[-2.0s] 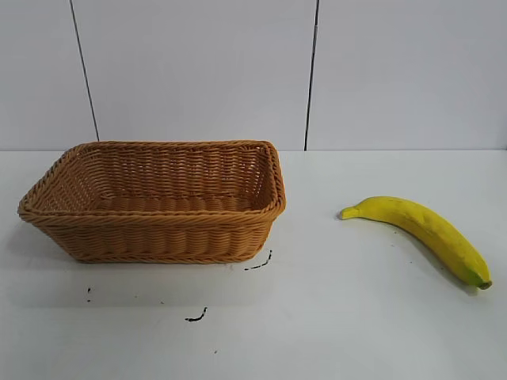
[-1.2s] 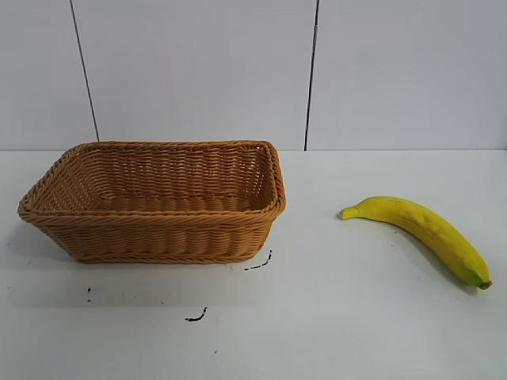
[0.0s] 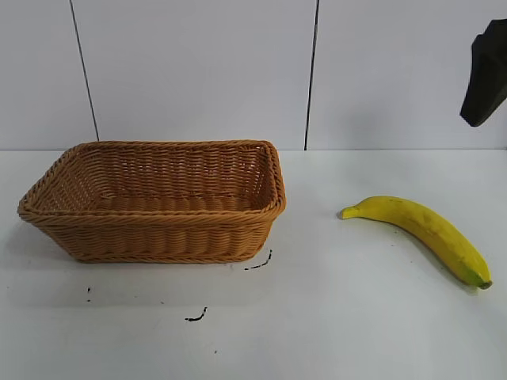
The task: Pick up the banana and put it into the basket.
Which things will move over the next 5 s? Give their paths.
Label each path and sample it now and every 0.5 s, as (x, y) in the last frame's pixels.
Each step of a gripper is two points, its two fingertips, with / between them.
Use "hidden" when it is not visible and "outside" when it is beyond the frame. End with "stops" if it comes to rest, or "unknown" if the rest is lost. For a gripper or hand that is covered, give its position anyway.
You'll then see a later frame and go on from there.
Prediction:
yellow banana: (427, 230) (427, 230) (427, 230) (427, 230) (427, 230) (427, 230) (429, 228) (432, 224) (435, 162) (414, 87) (307, 84)
black robot gripper: (471, 125)/(505, 119) (429, 177)/(496, 171) (425, 187)/(492, 183) (408, 189)/(472, 178) (399, 217)/(461, 207) (394, 234)/(455, 222) (402, 234)/(452, 221) (415, 230)/(450, 218) (424, 168)/(452, 157) (403, 93)/(432, 82) (299, 90)/(325, 78)

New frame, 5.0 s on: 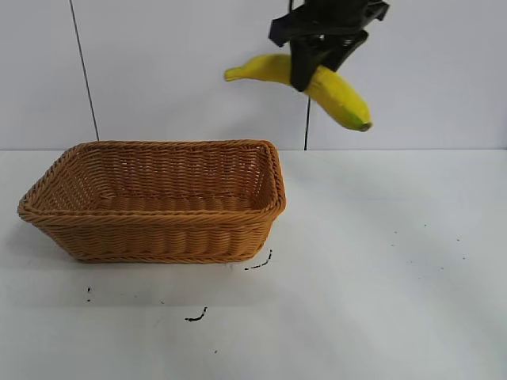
yellow banana: (307, 84) (185, 111) (161, 155) (165, 177) (175, 193) (179, 199) stops
black robot gripper: (299, 90)/(325, 78) (181, 120)/(197, 108) (154, 164)/(170, 151) (157, 166)/(184, 153) (167, 122)/(222, 110) (241, 99)/(307, 92) (358, 90)/(423, 91) (401, 107)/(476, 114) (489, 162)/(503, 170) outside outside

